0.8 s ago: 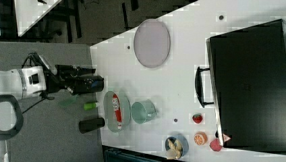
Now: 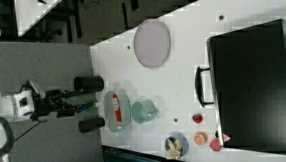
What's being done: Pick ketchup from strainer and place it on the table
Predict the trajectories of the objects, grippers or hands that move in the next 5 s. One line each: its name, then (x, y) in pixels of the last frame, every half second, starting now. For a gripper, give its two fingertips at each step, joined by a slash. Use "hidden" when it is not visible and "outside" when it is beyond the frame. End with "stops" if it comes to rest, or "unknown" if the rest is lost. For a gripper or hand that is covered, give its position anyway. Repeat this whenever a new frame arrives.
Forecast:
red ketchup bottle: (118, 111) (118, 111) (118, 111) (118, 111) (118, 110) (116, 109) (114, 108) (122, 103) (136, 95) (151, 88) (163, 88)
black robot gripper: (85, 93)/(93, 106) (86, 105)/(91, 109) (94, 106)/(97, 108) (107, 107)/(109, 108) (119, 110)/(121, 111) (117, 109)/(120, 111) (115, 109)/(118, 110) (122, 104)/(125, 107) (134, 97)/(138, 101) (147, 90)/(151, 96) (159, 90)/(164, 95)

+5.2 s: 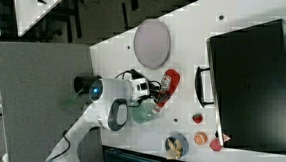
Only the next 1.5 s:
red ketchup bottle: (167, 90) (173, 93) stops
black robot gripper: (164, 92)/(169, 97) (158, 91)/(163, 98) (124, 82)/(131, 95) (91, 73)/(98, 91)

